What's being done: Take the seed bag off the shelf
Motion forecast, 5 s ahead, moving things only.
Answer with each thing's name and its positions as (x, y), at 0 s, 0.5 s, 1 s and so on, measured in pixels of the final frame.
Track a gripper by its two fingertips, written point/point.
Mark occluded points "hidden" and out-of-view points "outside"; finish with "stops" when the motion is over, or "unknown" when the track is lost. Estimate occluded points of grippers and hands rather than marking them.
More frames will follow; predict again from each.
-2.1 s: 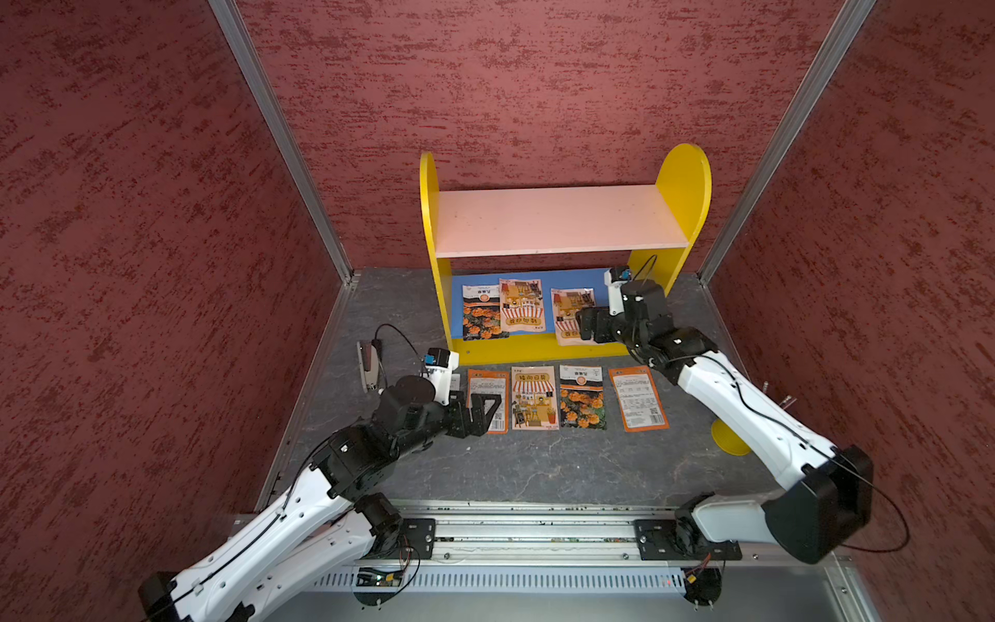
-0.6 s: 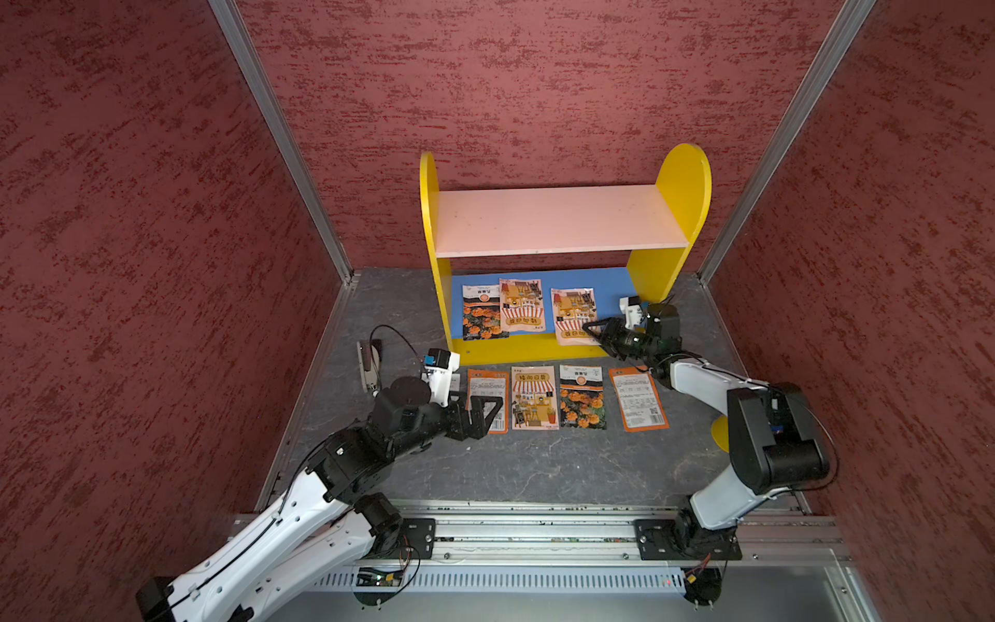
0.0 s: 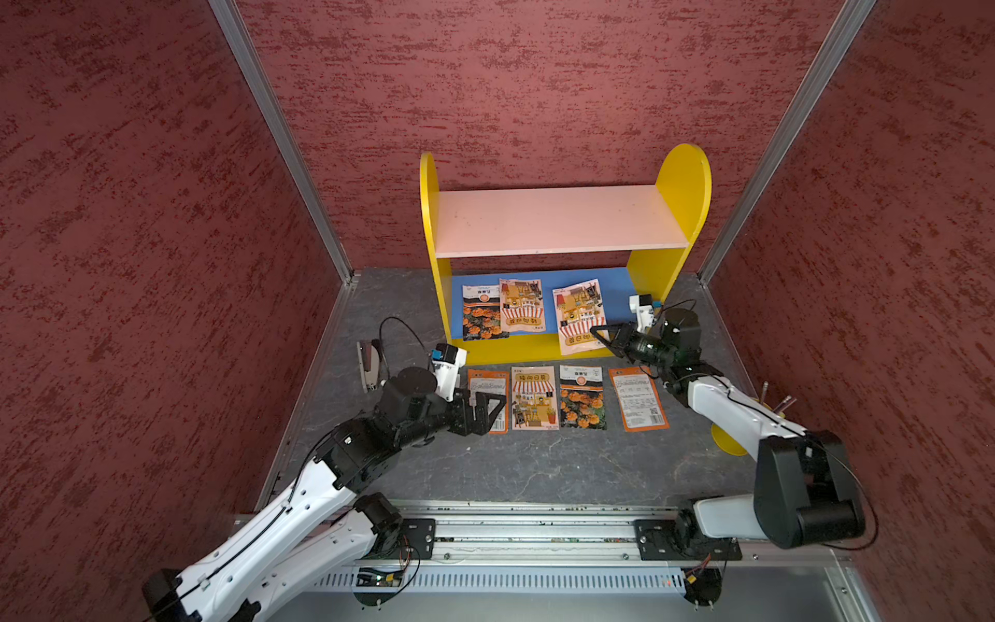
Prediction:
striped awning seed bag: (580, 316) (566, 368) (546, 418) (536, 411) (525, 400) (521, 388) (518, 375) (522, 378) (496, 430) (465, 456) (449, 460)
robot's left gripper: (470, 393)/(505, 400) (483, 375)/(513, 391) (505, 374)/(522, 392) (521, 391)/(521, 391) (500, 385)/(501, 385) (491, 367)/(491, 367) (490, 364)/(490, 364) (465, 355)/(485, 354) (433, 358)/(466, 360) (427, 369)/(461, 372) (427, 375)/(461, 377)
robot's right gripper: (593, 328)/(593, 329) (587, 385)/(587, 384) (568, 425)/(568, 424) (564, 419)/(564, 418) (562, 400)/(569, 390) (552, 377)/(555, 374) (551, 371)/(551, 371) (560, 381)/(560, 380) (527, 430)/(527, 430) (485, 455)/(485, 455) (477, 458)/(478, 458)

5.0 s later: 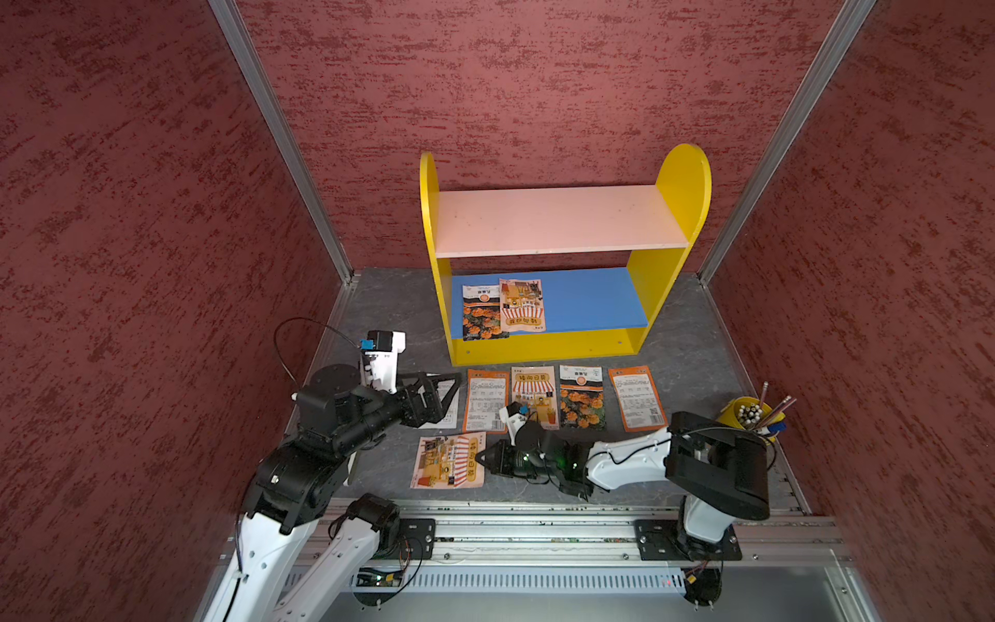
robot's left gripper: (427, 375)/(461, 377) (428, 377)/(462, 379) (428, 378)/(462, 380) (441, 371)/(473, 373) (446, 373)/(476, 374) stops
robot's right gripper: (477, 458)/(478, 458) (477, 463)/(482, 465) (491, 459)/(502, 461) (496, 423)/(522, 415) (507, 352)/(544, 339) (499, 325)/(533, 313) (506, 320)/(538, 308) (531, 324)/(563, 313) (534, 324)/(565, 313) (514, 305)/(544, 296) (513, 316)/(545, 305)

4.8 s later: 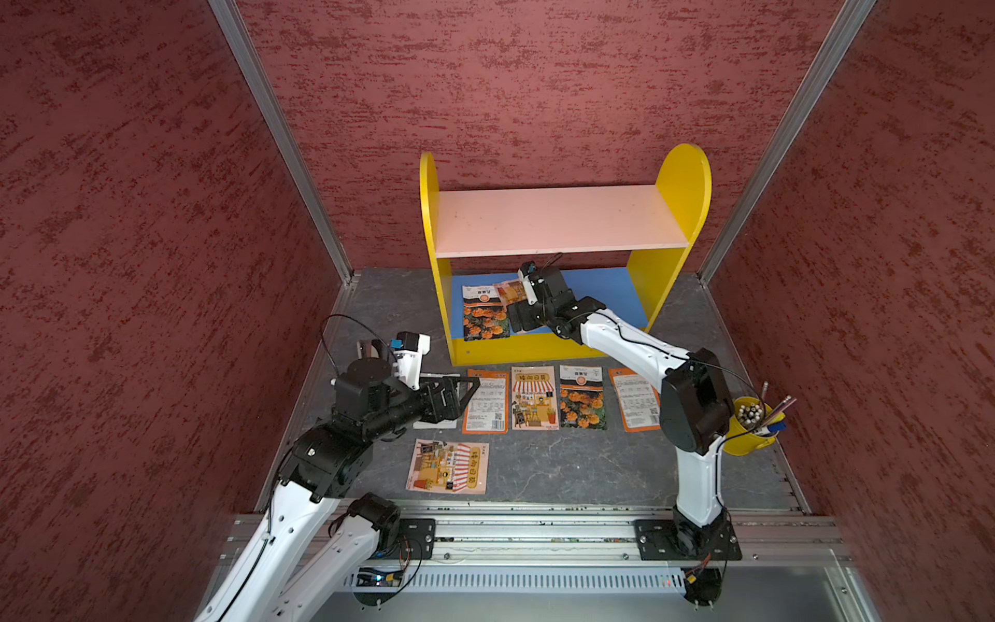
striped awning seed bag: (525, 306) (533, 311) (538, 313) (539, 314) (539, 314) (542, 312) (547, 307) (552, 302) (541, 337) (531, 372) (527, 378)
robot's left gripper: (448, 381)/(479, 382) (449, 381)/(480, 381) (450, 381)/(481, 381) (451, 378)/(482, 379) (455, 378)/(486, 378) (453, 380)/(483, 381) (450, 383)/(481, 383) (451, 384)/(482, 383) (469, 368)/(495, 370) (491, 354)/(507, 362) (505, 364)/(507, 366)
robot's right gripper: (510, 312)/(542, 301) (522, 323)/(554, 311) (524, 316)/(558, 304) (548, 318)/(582, 318) (554, 343)/(571, 357) (538, 334)/(548, 347) (540, 326)/(543, 331) (555, 323)/(555, 323) (560, 354)/(560, 354) (561, 399)/(561, 398) (558, 403)/(558, 403)

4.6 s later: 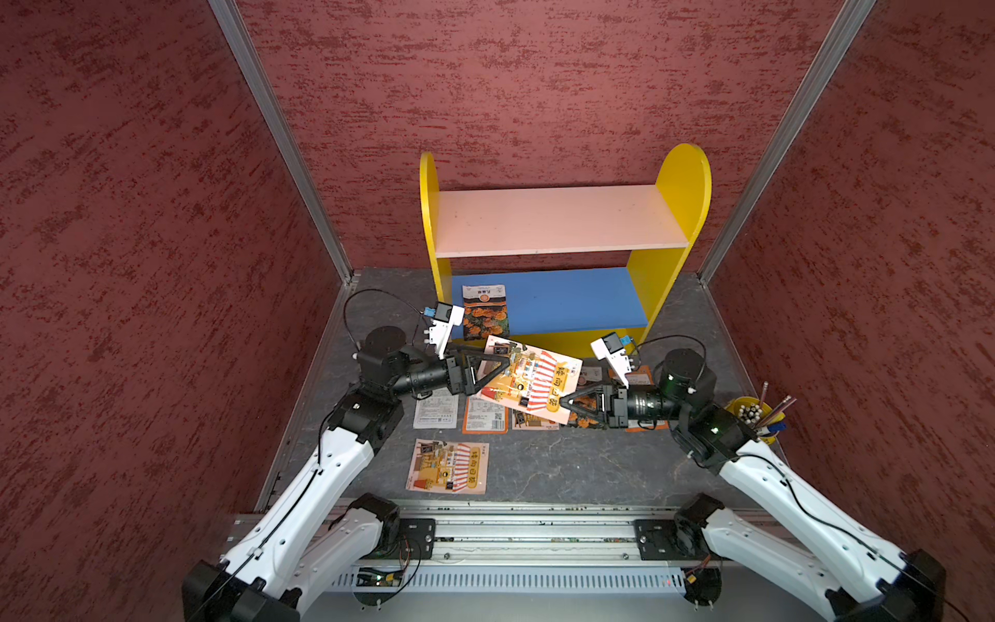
striped awning seed bag: (529, 379) (527, 378) (525, 377) (527, 380) (535, 390) (545, 427) (546, 462) (540, 469) stops
robot's left gripper: (493, 353)/(507, 362) (507, 368)/(507, 368) (506, 372)/(506, 373) (508, 365)/(508, 366) (503, 361)/(511, 365) (471, 356)/(496, 363) (464, 366)/(491, 373) (464, 372)/(491, 378) stops
robot's right gripper: (560, 403)/(560, 402) (557, 403)/(557, 403) (562, 395)/(562, 391) (564, 380)/(563, 379) (565, 381)/(565, 381) (580, 424)/(580, 424) (573, 468)/(573, 468) (567, 465)/(567, 465) (563, 466)/(564, 466) (568, 463)/(578, 465) (557, 434)/(574, 434)

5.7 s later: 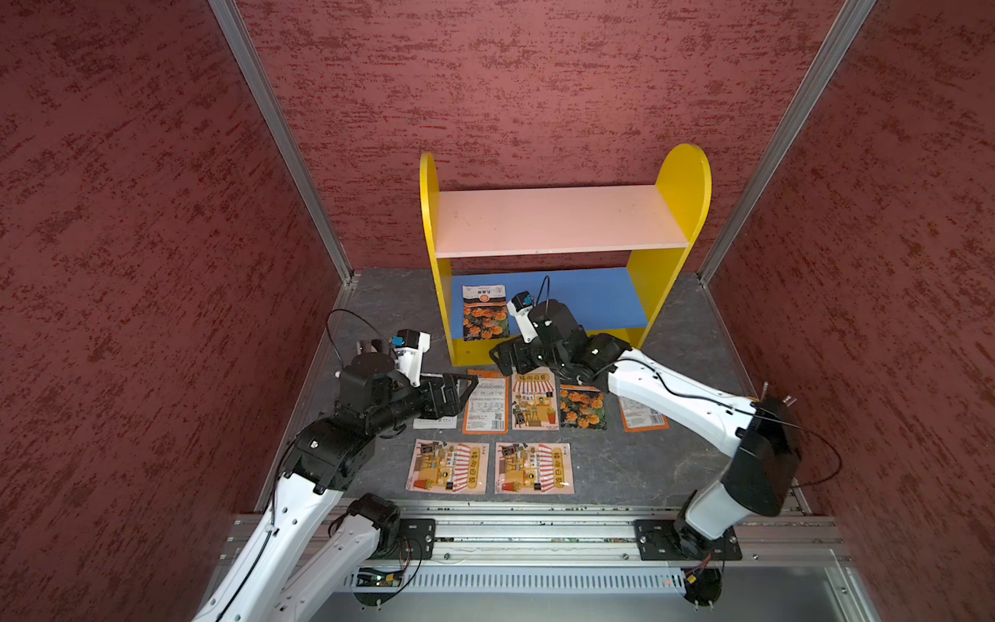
orange marigold seed bag: (485, 313) (485, 313) (485, 313) (496, 313) (507, 313) (508, 313) (508, 313) (508, 312) (507, 308) (518, 306) (531, 308)
robot's right gripper: (491, 354)/(525, 340) (464, 325)/(496, 308) (463, 323)/(494, 306) (485, 328)/(517, 312) (491, 326)/(524, 310) (519, 326)/(551, 330) (512, 334)/(529, 349) (509, 326)/(518, 337) (515, 326)/(518, 330) (529, 328)/(529, 329) (543, 324)/(544, 325)

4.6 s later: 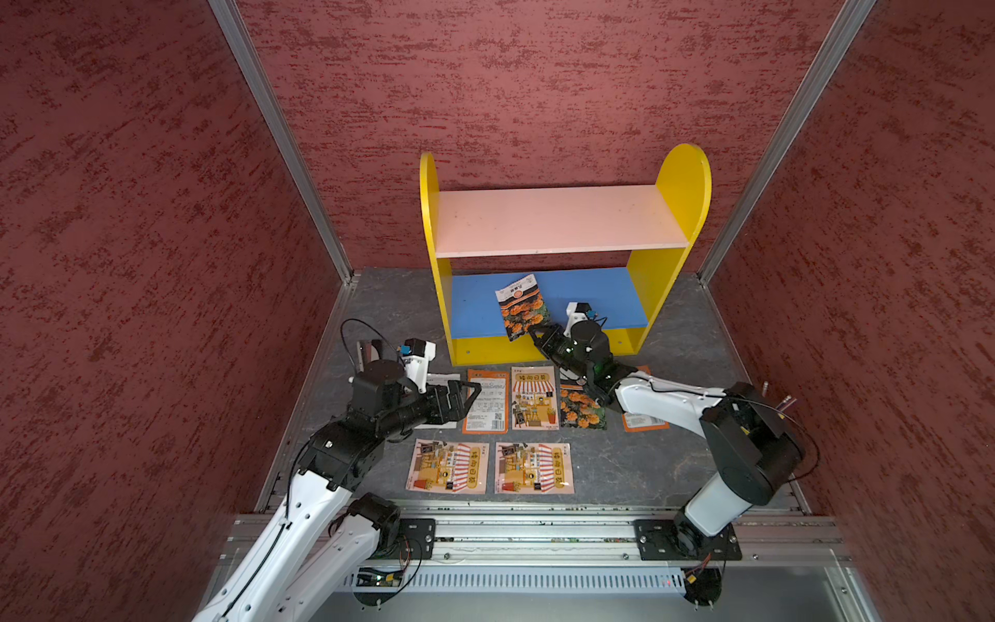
orange marigold seed bag: (521, 306) (533, 308) (532, 359) (533, 385) (547, 396) (564, 402) (581, 409) (613, 430) (635, 449) (635, 460) (631, 466)
robot's left gripper: (448, 389)/(480, 388) (463, 375)/(491, 374) (470, 353)/(489, 356) (497, 362)/(501, 368) (506, 380)/(507, 381) (516, 387)/(516, 387) (555, 398)/(555, 398) (601, 425)/(601, 425) (618, 445)/(618, 444) (614, 461)/(616, 460) (598, 464)/(616, 455)
robot's right gripper: (532, 327)/(532, 327) (546, 329)/(546, 329) (562, 379)/(562, 379) (567, 403)/(567, 403) (571, 407)/(571, 407) (576, 410)/(590, 395) (619, 427)/(639, 395) (636, 448)/(655, 412) (642, 457)/(660, 420) (645, 461)/(662, 422) (648, 466)/(665, 426)

